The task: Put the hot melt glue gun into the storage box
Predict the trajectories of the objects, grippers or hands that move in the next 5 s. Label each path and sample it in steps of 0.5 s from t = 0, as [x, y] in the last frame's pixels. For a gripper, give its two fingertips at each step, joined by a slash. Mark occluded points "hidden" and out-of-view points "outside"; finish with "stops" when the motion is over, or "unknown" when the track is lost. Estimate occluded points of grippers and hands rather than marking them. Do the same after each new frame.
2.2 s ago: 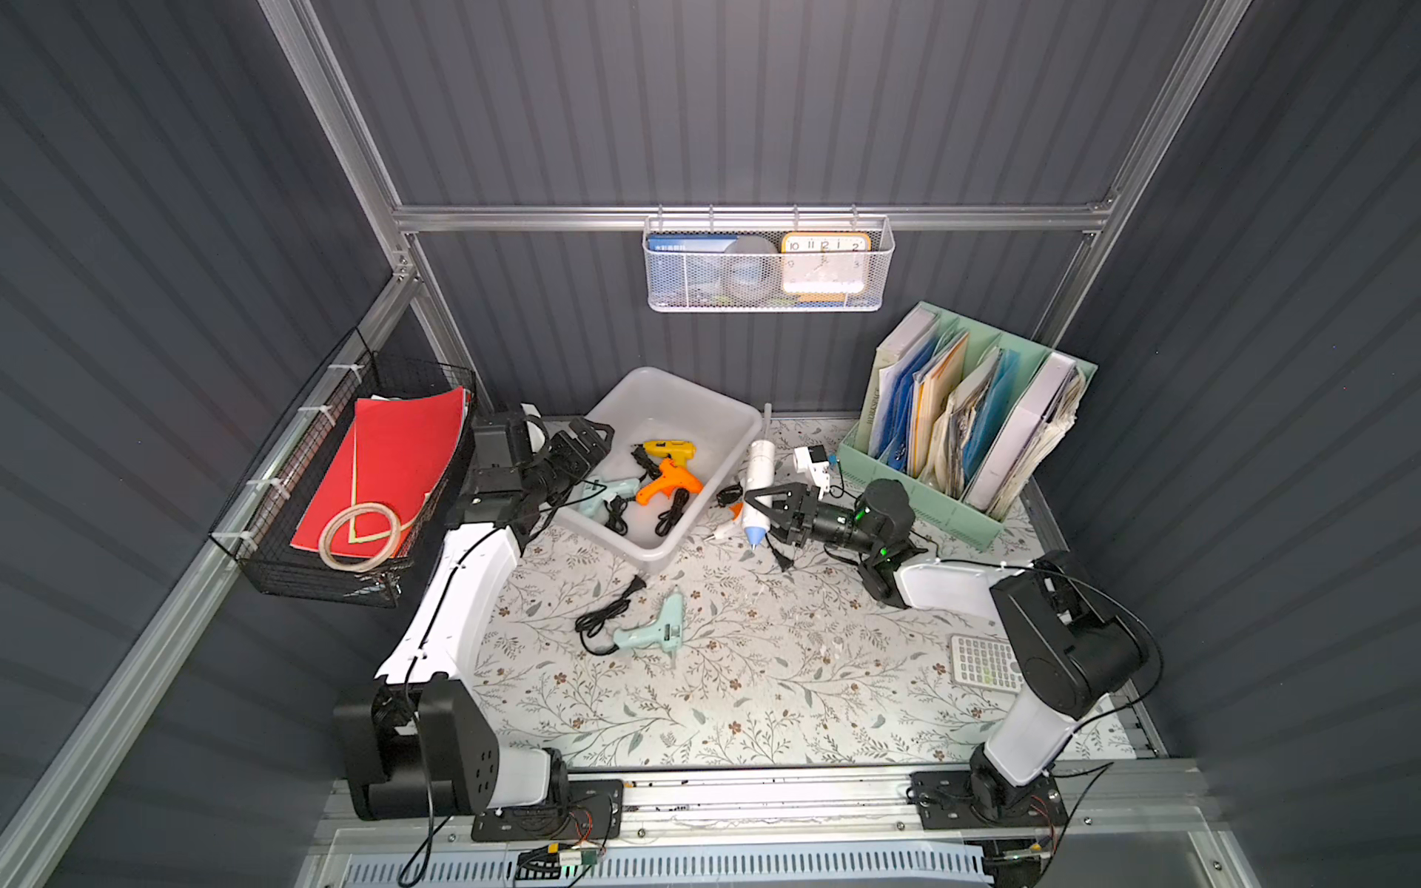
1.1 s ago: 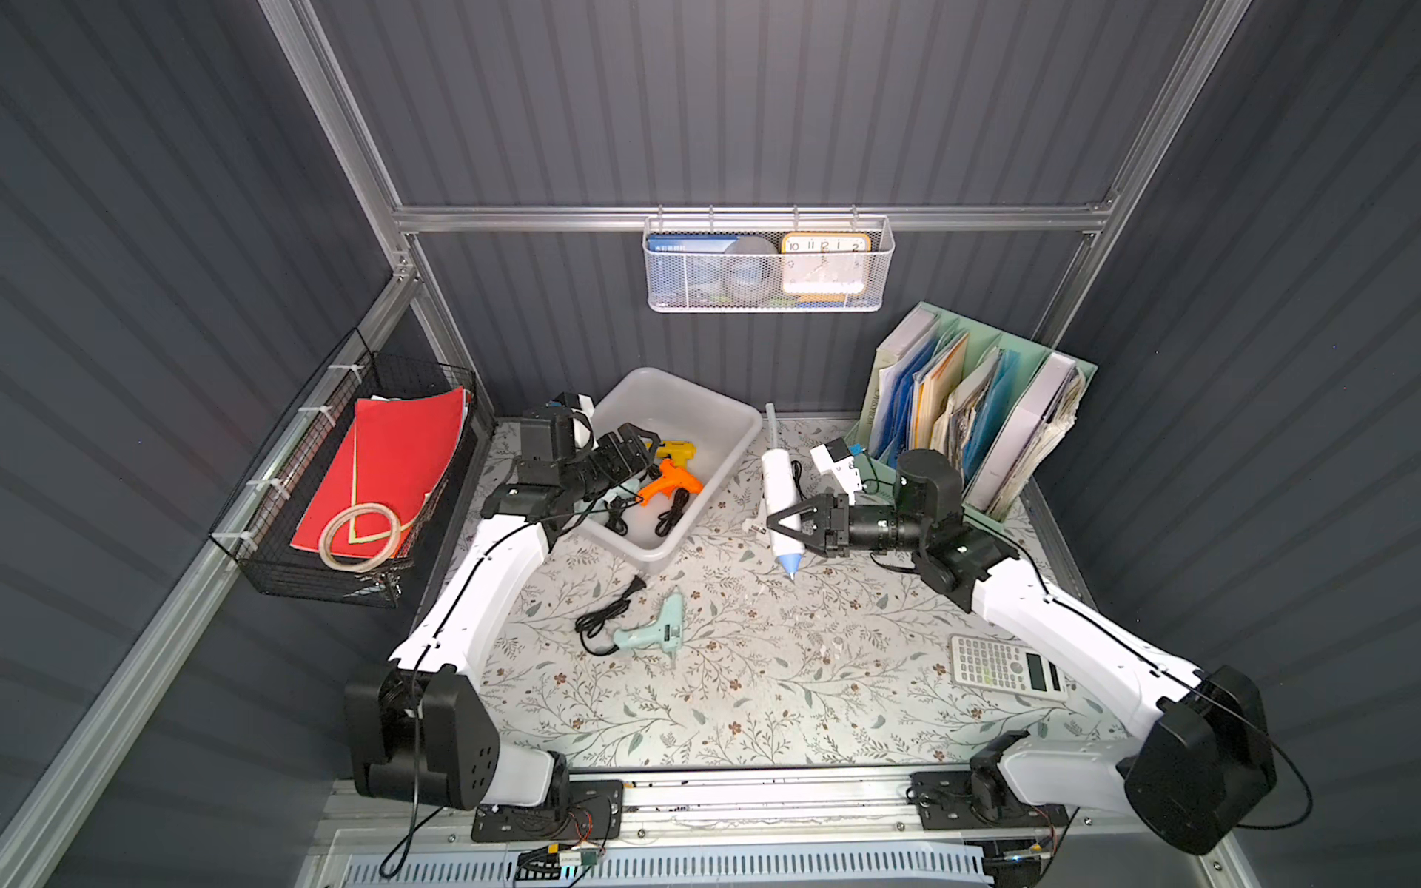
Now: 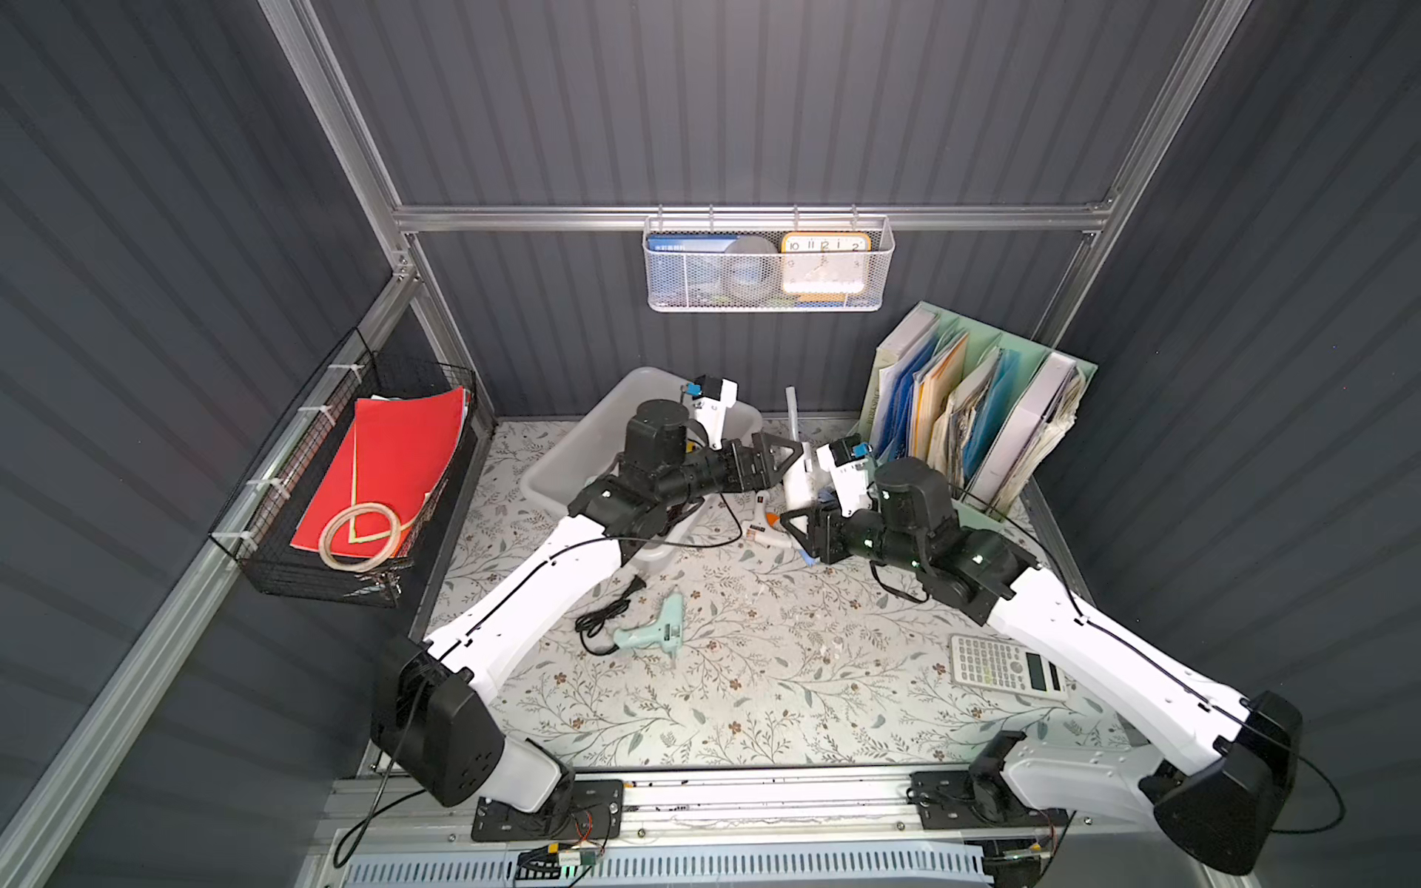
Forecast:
large white glue gun with blue tip: [808, 484] [806, 475] [799, 476] [760, 466] [710, 447] [691, 427] [670, 408] [648, 388] [632, 410] [625, 444] [620, 485]
left gripper: [799, 444]/[793, 475] [815, 457]/[808, 477] [812, 462]/[807, 476] [770, 450]/[763, 468] [715, 426]/[704, 451] [688, 400]/[677, 426] [663, 378]/[653, 406] [639, 362]/[633, 393] [624, 388]/[621, 414] [620, 423]/[615, 446] [616, 463]/[608, 483]

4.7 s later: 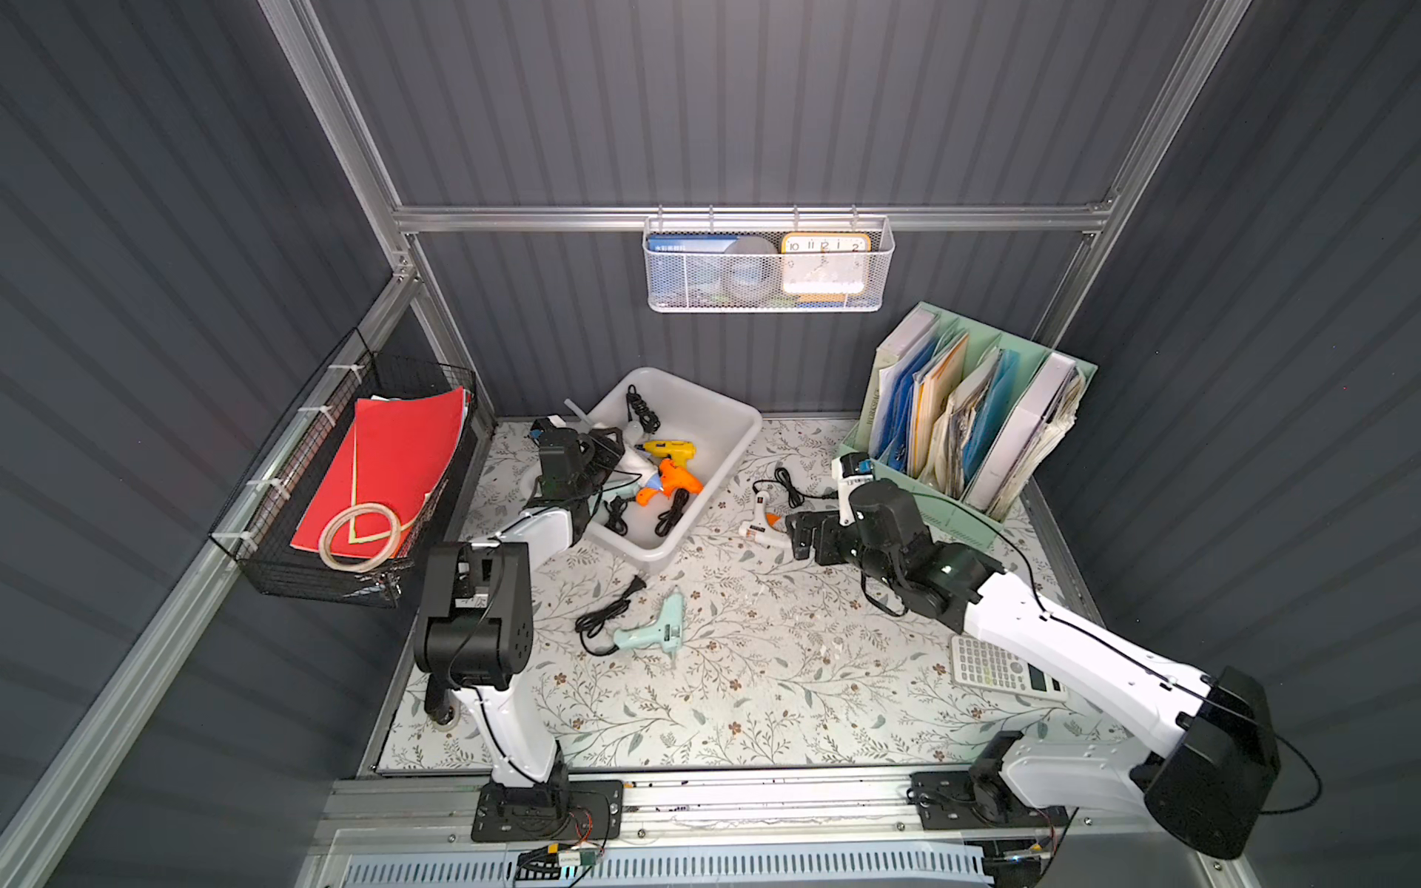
large white glue gun with blue tip: [622, 460] [619, 496] [615, 512] stops
small white glue gun with orange trigger: [764, 526] [764, 526] [764, 526] [764, 526] [764, 526] [770, 529] [795, 544] [806, 555] [791, 531] stops
left gripper: [619, 440]/[613, 462] [615, 470]/[605, 492] [614, 460]/[599, 488] [606, 434]/[593, 458] [597, 419]/[587, 443] [597, 415]/[591, 440] [609, 417]/[603, 441] [671, 426]/[664, 451] [742, 455]/[735, 477] [784, 466]/[773, 488] [779, 471]/[770, 491]
right gripper: [788, 515]/[795, 555] [783, 508]/[783, 545] [779, 505]/[779, 536] [766, 492]/[766, 520] [754, 487]/[759, 515] [753, 494]/[760, 517] [765, 511]/[776, 529] [784, 526]/[795, 546] [788, 517]/[799, 544] stops

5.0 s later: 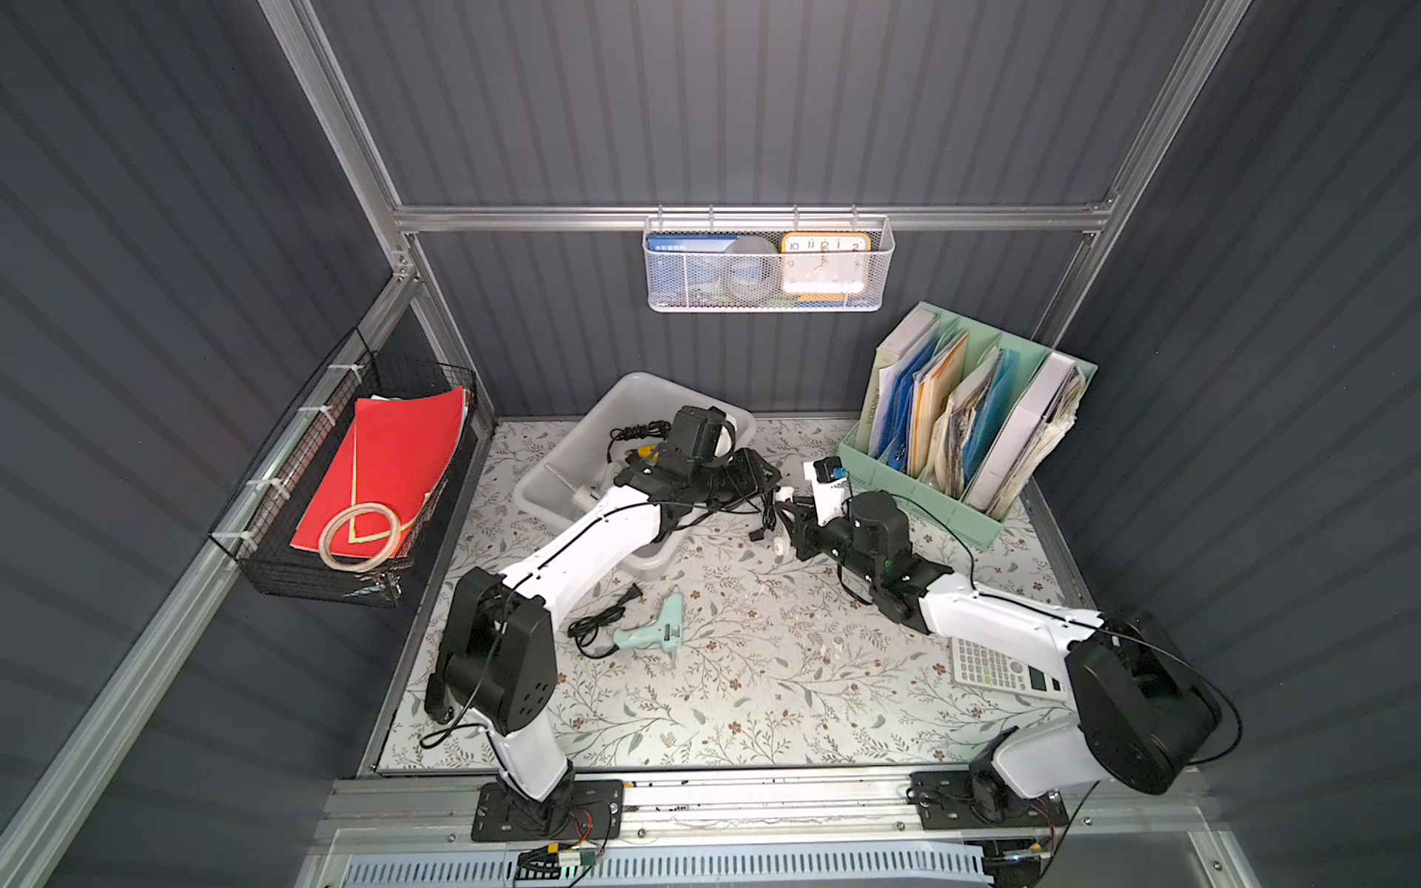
small white glue gun with orange trigger: [784, 522] [780, 520] [779, 519] [790, 482] [726, 417] [655, 397] [679, 435] [690, 454] stops
left gripper: [779, 471]/[770, 491] [779, 474]/[772, 489] [781, 470]/[774, 483] [787, 426]/[780, 441] [708, 369]/[704, 384] [635, 353]/[633, 369] [664, 395]/[662, 408] [674, 418]/[670, 429] [675, 430]/[666, 445] [662, 408]/[652, 430] [625, 395]/[614, 419]
right gripper: [779, 511]/[793, 539] [776, 509]/[789, 538] [770, 508]/[786, 541] [791, 498]/[806, 543] [850, 504]/[855, 557] [842, 513]/[846, 564] [828, 517]/[835, 566] [803, 528]/[814, 574] [770, 545]/[788, 585] [743, 575]/[773, 609] [703, 620]/[740, 642]

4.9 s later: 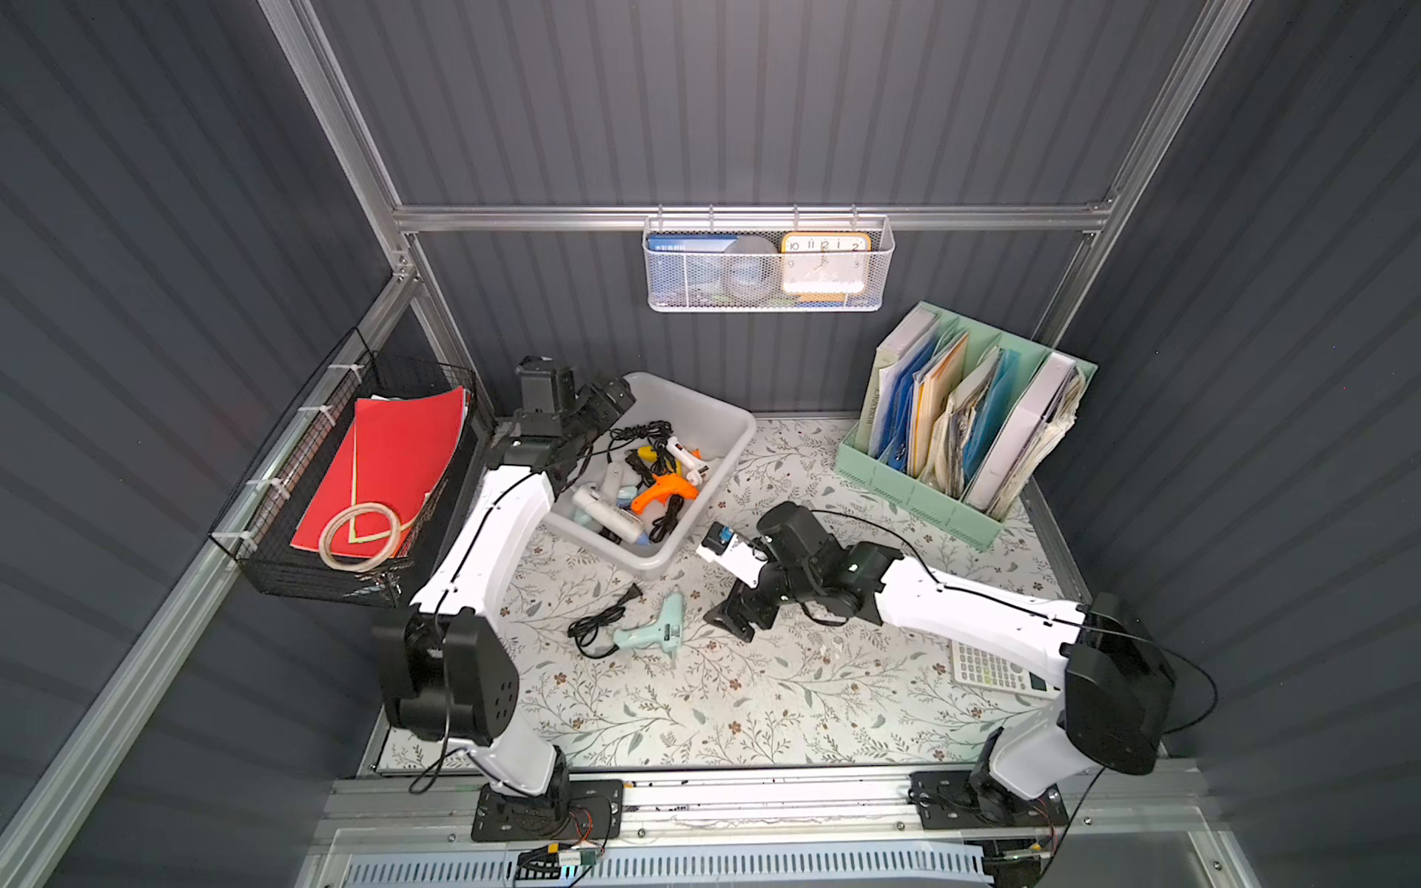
mint green glue gun: [657, 628] [657, 628] [657, 628] [657, 628] [668, 636] [700, 652] [766, 615] [798, 556] [807, 539] stops
left gripper: [630, 391]/[619, 415] [589, 419]/[579, 445] [575, 433]/[565, 458] [575, 437]/[564, 461] [575, 437]/[564, 462] [575, 437]/[564, 462] [583, 430]/[572, 456] [634, 425]/[629, 453] [705, 455]/[707, 484] [763, 484]/[764, 511] [788, 496]/[782, 515]
right gripper: [708, 617]/[746, 639] [667, 639]/[703, 656] [642, 645]/[678, 657] [631, 648]/[667, 656] [636, 649]/[668, 656] [667, 657]/[696, 666] [732, 619]/[759, 636] [786, 555]/[811, 592] [797, 533]/[822, 576] stops

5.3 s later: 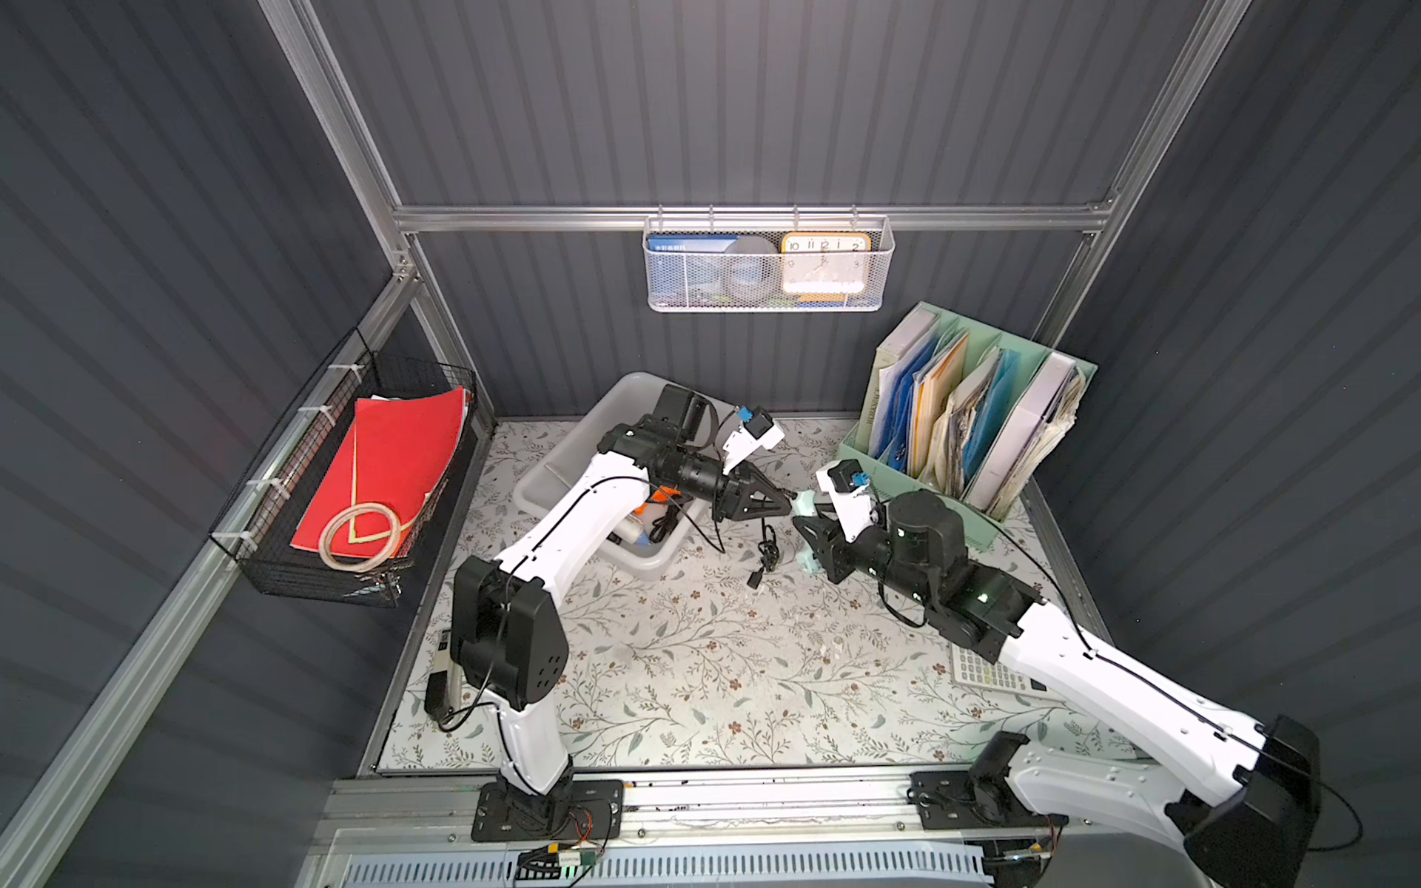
mint green glue gun: [808, 528] [803, 522] [790, 498] [744, 466] [684, 436] [670, 446] [668, 463] [661, 475] stops
left gripper: [795, 497]/[791, 508] [792, 486]/[787, 496] [775, 456]/[770, 466] [722, 428]/[719, 440] [657, 407]/[654, 420] [645, 421]/[641, 434] [643, 441]/[640, 454] [632, 455]/[629, 469] [616, 455]/[614, 473] [603, 445]/[602, 469] [595, 427]/[601, 456]
right gripper: [795, 519]/[826, 566] [790, 518]/[823, 566] [787, 522]/[816, 572] [796, 519]/[818, 571] [812, 513]/[826, 566] [816, 509]/[827, 562] [814, 508]/[825, 562] [813, 508]/[824, 562] [811, 508]/[824, 562] [814, 508]/[824, 561] [830, 503]/[831, 552]

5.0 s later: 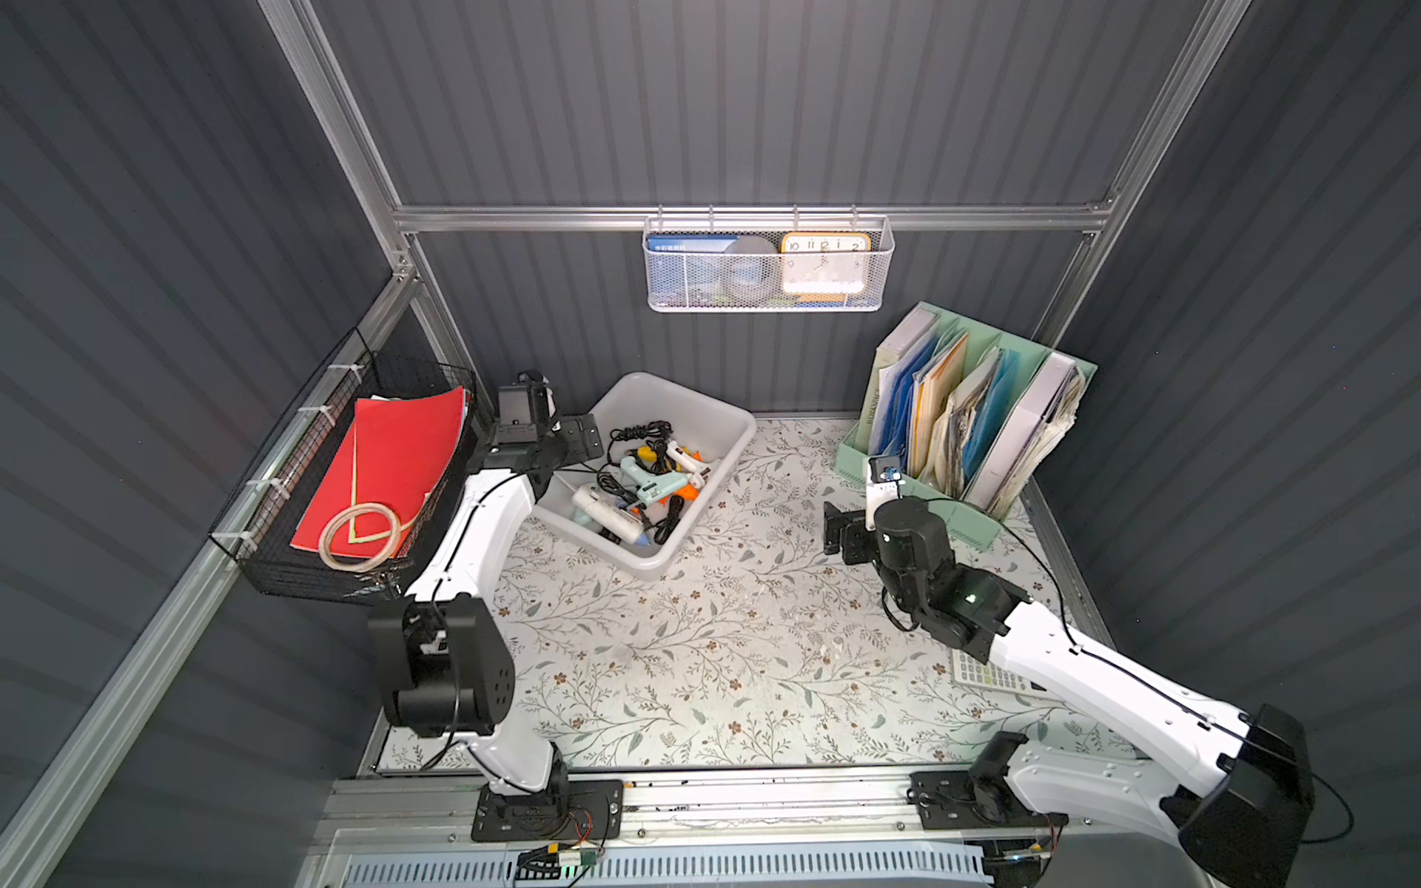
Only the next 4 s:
left gripper: [597, 424]/[602, 453] [568, 472]/[582, 500] [553, 516]/[571, 544] [559, 541]/[577, 571] [574, 550]/[589, 581] [592, 549]/[602, 580] [596, 540]/[605, 571] stops
right gripper: [826, 504]/[828, 553] [896, 507]/[885, 551] [942, 522]/[923, 561] [947, 534]/[927, 573] [946, 542]/[925, 580] [951, 542]/[931, 576] [947, 539]/[928, 574] [922, 539]/[912, 575] [915, 522]/[908, 557]

